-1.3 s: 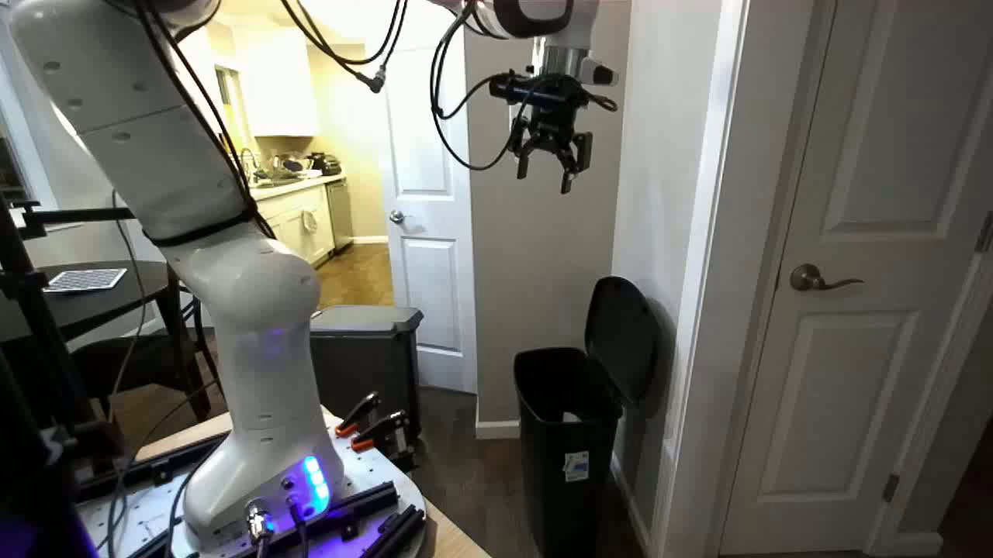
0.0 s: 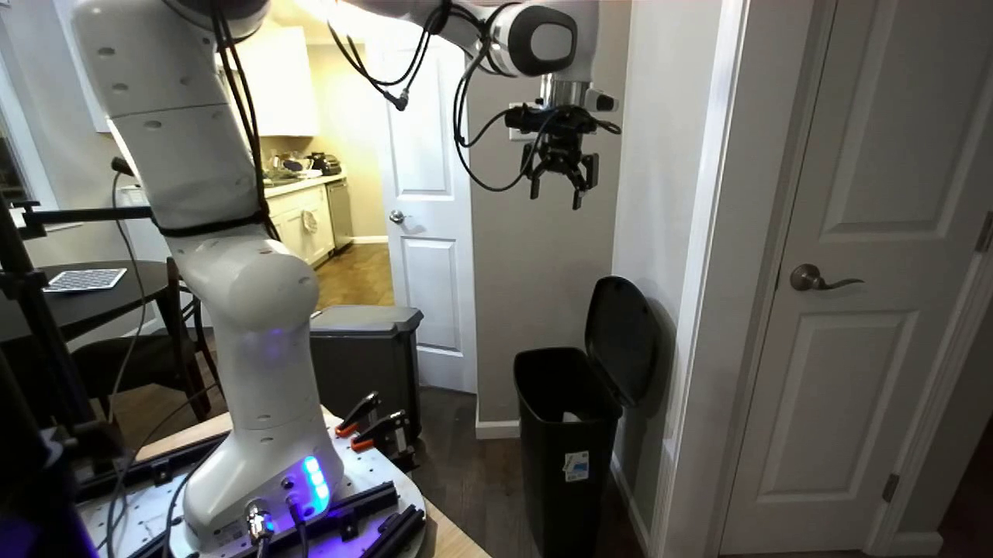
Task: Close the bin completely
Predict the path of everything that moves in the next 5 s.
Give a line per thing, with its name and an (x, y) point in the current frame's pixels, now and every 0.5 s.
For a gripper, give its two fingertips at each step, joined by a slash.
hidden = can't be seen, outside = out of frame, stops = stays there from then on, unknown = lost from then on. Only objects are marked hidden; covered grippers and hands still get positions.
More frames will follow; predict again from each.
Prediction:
gripper: (575, 209)/(536, 200) (587, 220)/(549, 213) (595, 220)/(558, 217) (597, 219)/(561, 217) (598, 220)/(561, 218) (619, 241)/(584, 240) (632, 246)/(597, 251) (632, 251)/(600, 259) (635, 259)/(605, 268) (634, 266)/(605, 277) (636, 283)/(608, 293)

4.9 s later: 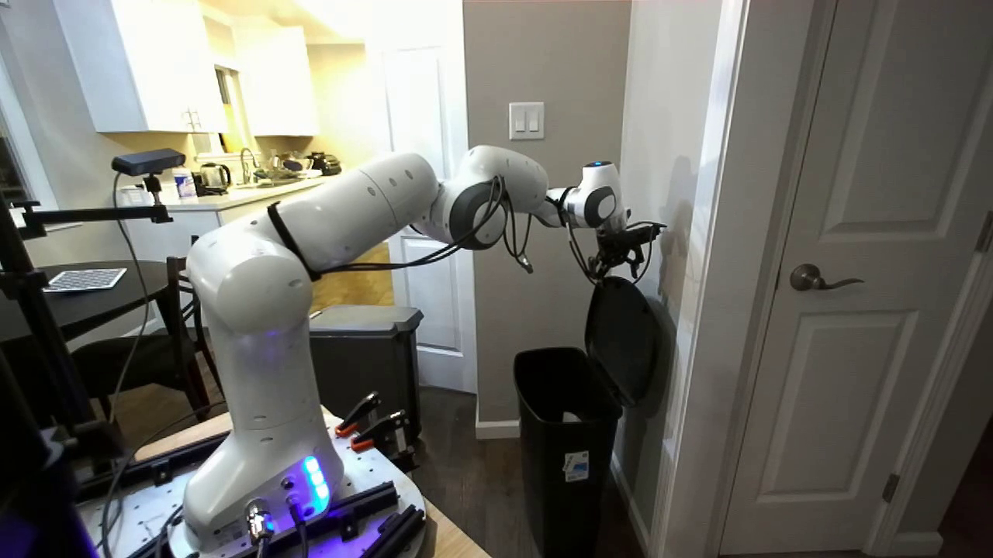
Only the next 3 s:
black bin lid: (621, 339) (620, 339) (619, 339) (618, 339) (612, 341) (597, 351) (571, 375)
gripper: (635, 279)/(606, 289) (641, 285)/(612, 295) (638, 286)/(610, 295) (625, 289)/(597, 296) (620, 291)/(591, 294) (588, 299)/(561, 293) (569, 305)/(543, 292)

